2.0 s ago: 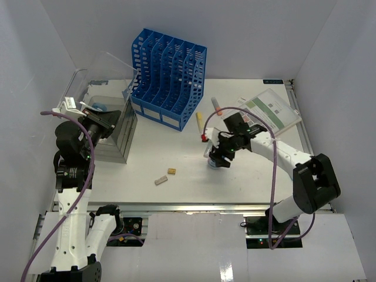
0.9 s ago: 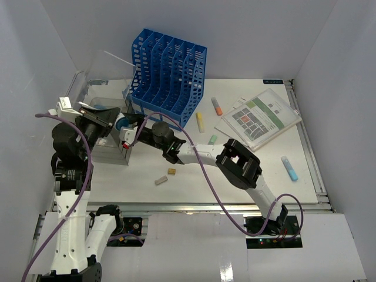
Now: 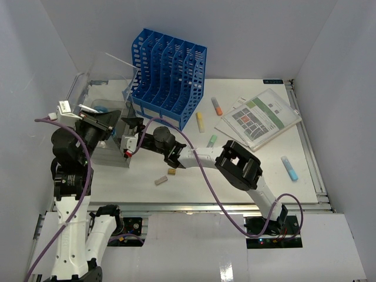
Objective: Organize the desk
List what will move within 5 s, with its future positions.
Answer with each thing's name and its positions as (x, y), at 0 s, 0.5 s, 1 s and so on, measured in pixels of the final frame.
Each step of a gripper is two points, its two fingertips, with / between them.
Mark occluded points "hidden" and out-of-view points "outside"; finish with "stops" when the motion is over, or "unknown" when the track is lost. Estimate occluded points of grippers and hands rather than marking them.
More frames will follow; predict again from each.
small round blue jar: (110, 130) hidden (104, 124) (105, 125) (105, 125) (107, 125) (107, 125) (107, 125) (104, 123) (102, 124) (100, 124)
clear plastic organizer box: (103, 122) (102, 121) (101, 121) (101, 121) (101, 121) (102, 118) (102, 118) (101, 118) (97, 117) stops
clear hinged organizer lid: (106, 85) (99, 94) (96, 99) (95, 101) (96, 101) (97, 99) (98, 99) (97, 99) (92, 98) stops
robot's left gripper: (118, 111)/(119, 111) (126, 125)/(126, 124) (123, 154)/(133, 139) (127, 169)/(137, 156) (132, 160)/(145, 155) (146, 151)/(161, 152) (152, 146)/(163, 149) (132, 148)/(143, 151) (119, 145)/(130, 146) (133, 142)/(143, 144) (124, 137)/(131, 140)
robot's right gripper: (118, 137)/(122, 118) (152, 141)/(151, 118) (177, 162)/(176, 141) (184, 168)/(184, 150) (185, 166)/(184, 152) (190, 162)/(190, 149) (195, 159)/(197, 145) (202, 158)/(204, 144) (204, 158)/(205, 145) stops

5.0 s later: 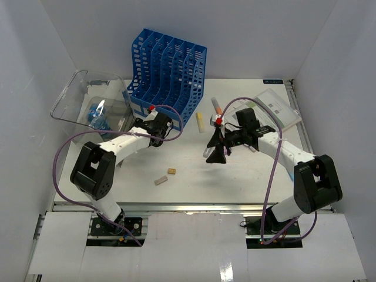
clear upper organizer drawer: (108, 131) (108, 131) (107, 131) (107, 131) (107, 131) (111, 132) (116, 133) (117, 133) (117, 133) (119, 134) (125, 135)
robot's left gripper: (124, 137)/(131, 140) (122, 135)/(128, 138) (122, 133)/(128, 136) (120, 134)/(125, 135) (121, 134)/(121, 134) (125, 135)/(126, 135) (140, 141)/(140, 141) (136, 139)/(148, 142) (125, 135)/(139, 137) (130, 142)/(136, 143) (138, 143)/(147, 144)

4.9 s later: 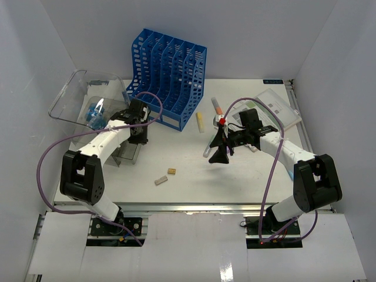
small tan eraser: (172, 171) (172, 171) hidden hidden hidden hidden hidden hidden hidden (134, 124) (134, 124)
robot's left gripper: (139, 144)/(144, 144) (141, 129)/(158, 128) (161, 164)/(177, 163) (160, 173)/(177, 172) (166, 173)/(179, 173) (171, 170)/(177, 171) (154, 137)/(161, 137) (133, 127)/(141, 128) (132, 123)/(149, 124) (130, 139)/(149, 140) (122, 151)/(140, 150)
robot's right gripper: (208, 161)/(209, 146) (209, 162)/(210, 148) (210, 161)/(212, 147) (212, 160)/(214, 146) (212, 160)/(214, 146) (212, 160)/(214, 146) (212, 160)/(214, 145) (212, 160)/(215, 145) (211, 169)/(210, 152) (175, 195)/(165, 177) (163, 192)/(157, 176)

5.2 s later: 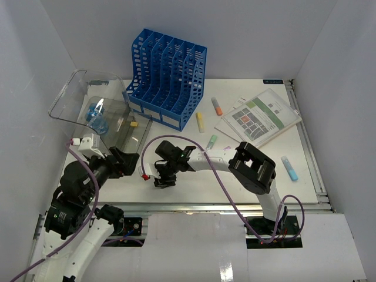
clear upper organizer drawer: (126, 136) (126, 136) (126, 136) (126, 136) (126, 136) (126, 136) (126, 136) (126, 136) (108, 131) stops
small tan eraser: (134, 124) (134, 124) hidden hidden hidden hidden (134, 124) hidden hidden hidden (110, 121)
grey rectangular eraser: hidden (163, 180) (148, 154) (131, 126) hidden hidden hidden hidden hidden hidden hidden
robot's left gripper: (119, 155)/(137, 153) (117, 161)/(133, 159) (125, 168)/(136, 166) (131, 171)/(142, 167) (140, 167)/(152, 164) (154, 158)/(167, 156) (158, 151)/(172, 151) (149, 146)/(164, 148) (128, 131)/(145, 131) (125, 130)/(142, 132) (125, 131)/(142, 133)
robot's right gripper: (162, 188)/(159, 179) (163, 182)/(162, 179) (135, 127)/(136, 124) (131, 132)/(133, 128) (150, 135)/(153, 121) (207, 150)/(211, 134) (221, 152)/(227, 135) stops

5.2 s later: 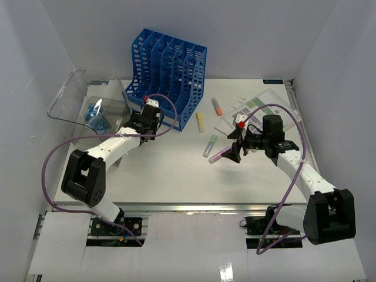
robot's left gripper: (131, 130)/(145, 133) (128, 129)/(135, 132) (125, 133)/(130, 135) (125, 133)/(126, 134) (138, 139)/(139, 139) (135, 144)/(142, 146) (128, 139)/(135, 141) (127, 137)/(135, 140) (123, 133)/(131, 135) (123, 138)/(131, 140) (129, 140)/(132, 141)

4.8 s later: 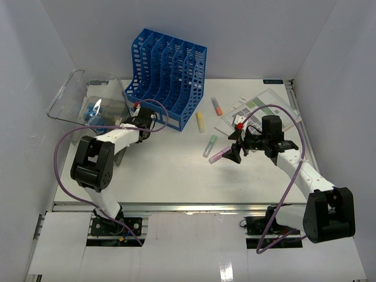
clear lower organizer drawer: (112, 138) (125, 142) (131, 145) stops
yellow highlighter: (200, 122) (200, 122) (200, 122) (200, 122) hidden hidden hidden hidden (157, 130) hidden (137, 147)
robot's left gripper: (125, 139)/(129, 140) (138, 144)/(141, 144) (141, 150)/(154, 151) (160, 135)/(176, 136) (190, 129)/(207, 130) (195, 125)/(207, 126) (197, 126)/(204, 127) (196, 135)/(201, 137) (151, 138)/(156, 139) (126, 146)/(140, 147) (136, 139)/(154, 140)
robot's right gripper: (222, 155)/(228, 138) (222, 155)/(228, 138) (222, 154)/(228, 138) (223, 154)/(229, 138) (231, 148)/(240, 136) (231, 148)/(241, 136) (231, 147)/(241, 135) (231, 147)/(241, 135) (232, 147)/(241, 135) (233, 147)/(243, 135) (251, 145)/(266, 136)

